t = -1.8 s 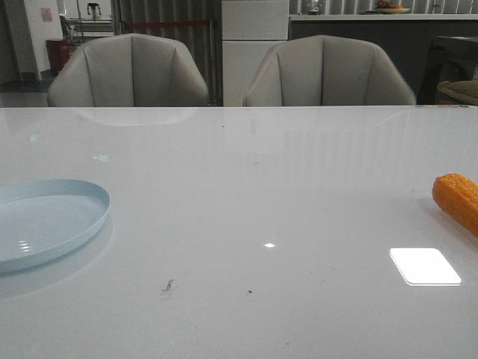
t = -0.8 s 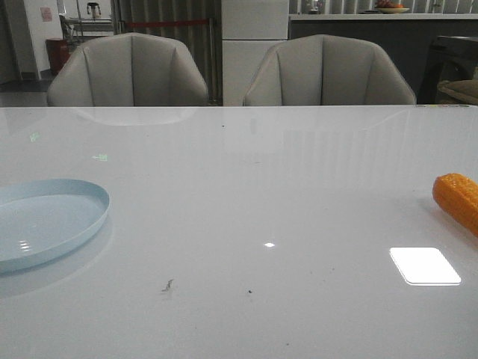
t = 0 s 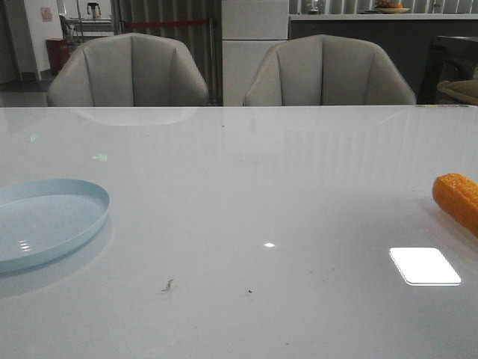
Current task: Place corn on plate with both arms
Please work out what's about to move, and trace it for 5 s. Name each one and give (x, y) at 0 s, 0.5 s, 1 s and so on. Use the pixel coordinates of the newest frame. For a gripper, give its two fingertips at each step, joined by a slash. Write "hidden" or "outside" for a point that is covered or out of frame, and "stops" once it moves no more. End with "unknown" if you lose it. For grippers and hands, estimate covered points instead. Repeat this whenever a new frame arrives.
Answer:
light blue plate: (22, 224) (22, 224) (22, 224) (22, 224) (22, 224) (22, 224) (22, 224) (18, 224) (20, 213) (55, 165) (140, 155)
robot's left gripper: outside outside outside outside outside outside outside outside outside outside (84, 104)/(91, 100)

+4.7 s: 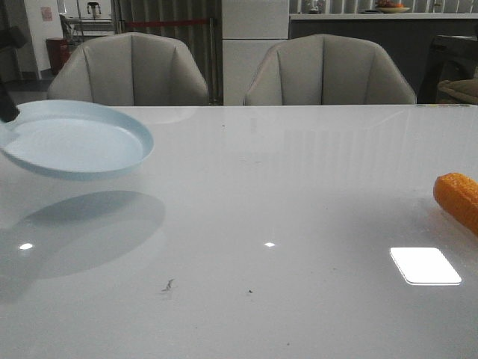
light blue plate: (75, 139) (178, 165) (241, 192) (241, 221) stops
robot's left gripper: outside (137, 106)/(144, 102) (176, 195)/(183, 193) (174, 207)/(186, 204) (145, 163)/(170, 162) (109, 2)/(136, 6) outside outside outside outside outside
robot's right gripper: outside outside outside outside outside outside outside outside outside (453, 130)/outside (465, 192)/outside

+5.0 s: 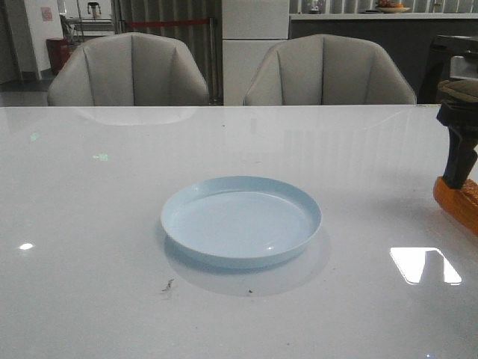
orange corn cob: (465, 206) (465, 196) (465, 185) (396, 121) (318, 85) (280, 142) (257, 184) (246, 203) stops
robot's right gripper: (465, 191)/outside (458, 224)/outside (456, 220)/outside (389, 100)/(423, 112) (255, 73)/(288, 86) (230, 127)/(263, 139) (231, 190)/(263, 199) (224, 184)/(263, 194) (234, 112)/(270, 124) outside outside

